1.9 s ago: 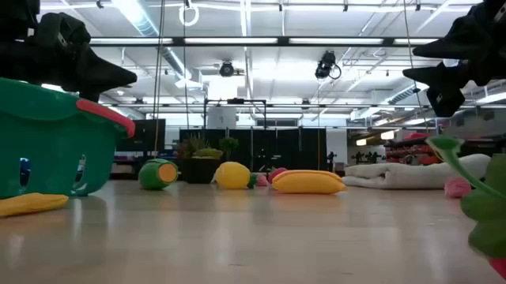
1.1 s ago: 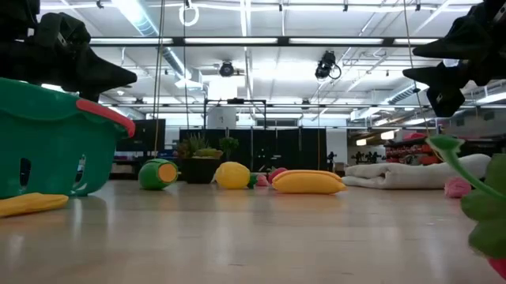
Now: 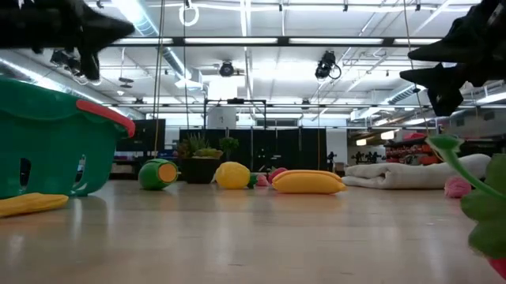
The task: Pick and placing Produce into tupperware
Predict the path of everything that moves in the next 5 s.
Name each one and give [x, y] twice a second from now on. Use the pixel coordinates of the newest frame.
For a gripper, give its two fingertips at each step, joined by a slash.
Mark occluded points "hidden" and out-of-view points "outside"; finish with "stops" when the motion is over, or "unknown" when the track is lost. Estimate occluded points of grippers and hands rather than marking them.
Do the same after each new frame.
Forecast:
robot's left gripper: [134, 27]/[134, 24] outside outside outside outside outside outside outside outside outside outside
robot's right gripper: [408, 56]/[400, 75] [406, 26]/[401, 46] [403, 32]/[401, 49] outside [397, 28]/[414, 43] [453, 145]/[492, 141] [443, 185]/[484, 183] [438, 192]/[473, 191] [444, 190]/[448, 189] [284, 51]/[285, 53] outside

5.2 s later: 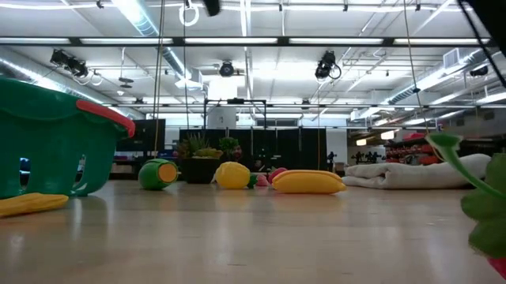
large pink toy fruit: hidden [74, 70] [32, 160] [16, 179] [8, 180] stops
robot's right gripper: outside [71, 64]/[74, 67] [49, 54]/[65, 71] [133, 35]/[149, 54] [246, 74]/[258, 78] [250, 139]/[263, 143] [251, 168]/[264, 167] [251, 170]/[264, 169] [260, 184]/[273, 182] [251, 183]/[263, 181] [237, 178]/[239, 179]

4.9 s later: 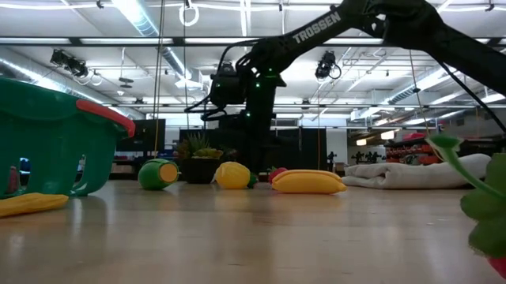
small pink toy fruit: hidden [167, 56] hidden hidden [86, 177] [84, 178] [79, 180] [75, 182] stops
robot's right gripper: [246, 182]/[248, 182] [159, 50]/[161, 52] outside [64, 87]/[68, 91] [59, 89]/[76, 104] [80, 13]/[100, 43] outside [292, 38]/[293, 51] [317, 139]/[316, 141] [308, 167]/[307, 168] [305, 173]/[305, 172]

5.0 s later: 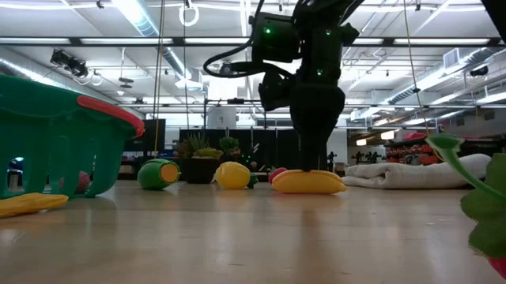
small pink toy fruit: [75, 182] [75, 182] [75, 182] [75, 182] [75, 182] [75, 182] [79, 180] [84, 185] [85, 185] [88, 185] [89, 185]
yellow-orange plush banana: [308, 182] [307, 182] [305, 181] [276, 139] [198, 2] hidden [33, 71] [40, 81] [48, 109] [47, 156] [52, 176]
robot's right gripper: [305, 173]/[305, 172] [301, 190]/[301, 187] [294, 195]/[296, 193] [260, 141]/[266, 145] outside outside outside/[23, 82] [17, 76]/[41, 93] [40, 95]/[60, 107] [51, 106]/[74, 119] outside/[103, 12]

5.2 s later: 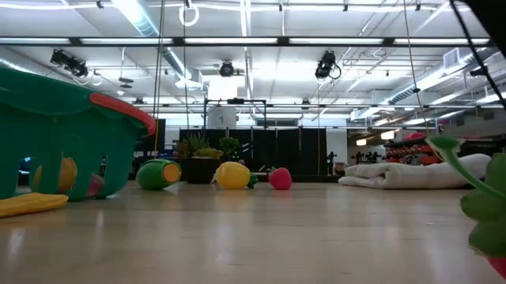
robot's left gripper: outside [169, 39]/[161, 36] [184, 71]/[171, 62] [184, 92]/[173, 81] [127, 129]/[112, 119] [167, 142]/[152, 136] [169, 151]/[147, 145] [166, 166]/[146, 163] [181, 166]/[159, 165] [180, 166]/[163, 165] [176, 166]/[163, 165]

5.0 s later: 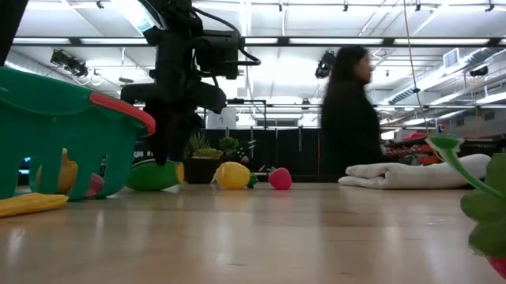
yellow-orange plush banana: [57, 174] [57, 174] [57, 174] [57, 174] [57, 174] [57, 174] [57, 174] [55, 174] [51, 174] [48, 174] [45, 175]
green toy fruit with orange end: [153, 174] [153, 174] [153, 174] [164, 151] [150, 82] [69, 60] [12, 55] hidden hidden hidden hidden
robot's left gripper: [176, 166]/[163, 165] [173, 178]/[162, 178] [173, 178]/[164, 178] [183, 156]/[175, 155] [168, 84]/[164, 78] [122, 22]/[123, 8] [10, 106]/[17, 107] outside [1, 126]/outside [140, 43]/[141, 28] [231, 88]/[245, 79]

